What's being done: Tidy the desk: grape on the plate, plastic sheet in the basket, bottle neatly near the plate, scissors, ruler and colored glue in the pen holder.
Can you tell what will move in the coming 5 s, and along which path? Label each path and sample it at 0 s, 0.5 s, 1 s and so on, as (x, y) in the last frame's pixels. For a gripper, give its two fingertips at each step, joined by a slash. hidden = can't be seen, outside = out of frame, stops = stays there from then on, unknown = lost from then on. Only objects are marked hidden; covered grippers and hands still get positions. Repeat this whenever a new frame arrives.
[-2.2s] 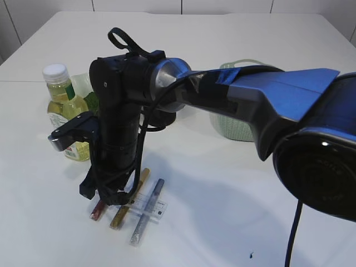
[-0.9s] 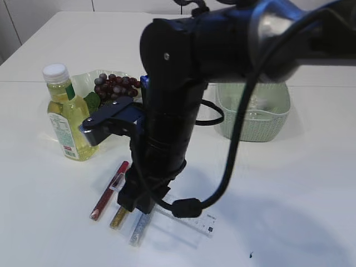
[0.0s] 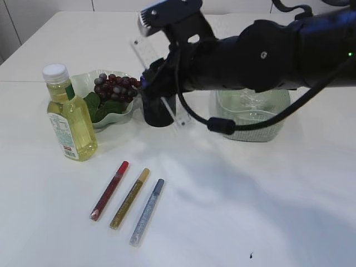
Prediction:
clear plastic ruler: (161, 82) (184, 27) (164, 28) (161, 31) (158, 35) (156, 39) (157, 39) (158, 49) (159, 86) (162, 86) (164, 86)
robot's right gripper: (147, 80)/(161, 72) (170, 13)/(186, 7) (153, 20)/(167, 16) (149, 21)/(163, 19) (148, 27)/(161, 26) (148, 32)/(161, 30) (151, 31)/(163, 30) (149, 32)/(165, 30) (148, 35)/(165, 32) (147, 38)/(164, 34) (165, 44)/(183, 38)

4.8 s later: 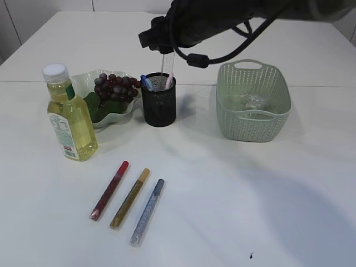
robot's left gripper: outside outside outside outside (15, 112)/(31, 115) (91, 157)/(106, 161) (98, 167)/(111, 170) (97, 173)/(113, 177) (106, 170)/(120, 173) (102, 183)/(117, 187) (106, 185)/(118, 188)
robot's right gripper: (153, 44)/(170, 38) (190, 85)/(209, 80) (196, 94)/(218, 92) (272, 155)/(296, 148) (289, 227)/(309, 214) (287, 227)/(306, 213) (283, 228)/(302, 215) (279, 229)/(298, 216) stops

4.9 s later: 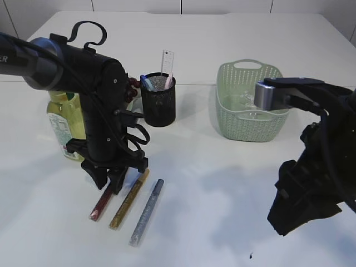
red glitter glue pen: (110, 191) (110, 191) (110, 191) (108, 189) (107, 188) (106, 186) (97, 170) (117, 122) (145, 63) (158, 36) (155, 47)
robot's left gripper: (105, 185)/(117, 188) (106, 184)/(117, 187) (107, 185)/(118, 188) (107, 189)/(119, 192) (112, 190)/(114, 191) (109, 184)/(110, 184) (94, 176)/(96, 177) (124, 94)/(125, 94) (155, 33)/(156, 33) (159, 42)/(160, 42) (156, 44)/(158, 44)

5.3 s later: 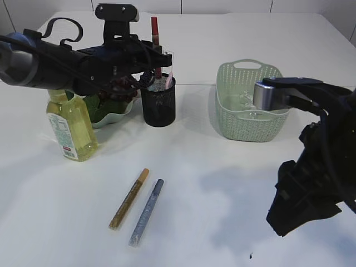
red glitter glue pen: (157, 52) (158, 73) (159, 93) (160, 102) stops
robot's left gripper: (158, 51)/(160, 51) (153, 57)/(165, 59) (133, 37)/(148, 38) (109, 108)/(126, 111) (114, 165)/(130, 170) (119, 187)/(134, 192) (127, 189)/(141, 194) (125, 193)/(139, 198) (126, 190)/(140, 195) (129, 188)/(143, 192) (129, 184)/(142, 188)

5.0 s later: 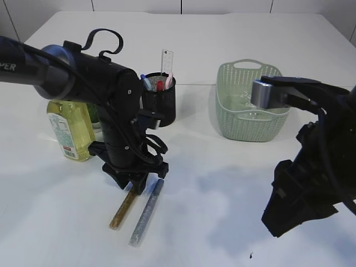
gold glitter glue pen: (130, 199) (130, 199) (130, 199) (130, 199) (131, 191) (139, 162) (148, 132) (155, 102) (156, 80) (157, 57) (157, 66)
robot's left gripper: (128, 184)/(141, 188) (127, 189)/(138, 192) (128, 190)/(139, 193) (128, 193)/(139, 197) (131, 195)/(134, 196) (121, 204)/(123, 205) (134, 153)/(136, 154) (167, 74)/(168, 74) (148, 22)/(150, 22) (158, 42)/(160, 42) (157, 44)/(164, 45)

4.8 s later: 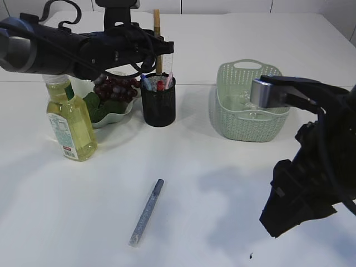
gold glitter glue pen: (158, 44) (156, 99) stops
silver glitter glue pen: (147, 212) (147, 212) (147, 212) (147, 212) (147, 212) (147, 212) (147, 212) (147, 212) (147, 212) (143, 212) (134, 209)
robot's left gripper: (158, 42)/(161, 42) (156, 47)/(165, 47) (133, 41)/(144, 42) (116, 114)/(130, 116) (122, 172)/(137, 177) (132, 193)/(148, 198) (134, 206)/(149, 212) (140, 203)/(155, 207) (141, 209)/(155, 213) (146, 208)/(151, 210) (137, 205)/(140, 206)
robot's right gripper: (270, 230)/(289, 218) (270, 230)/(289, 218) (270, 230)/(289, 218) (261, 209)/(283, 202) (264, 195)/(286, 187) (305, 170)/(327, 160) (322, 169)/(344, 160) (297, 172)/(318, 165) (295, 172)/(315, 166) stops

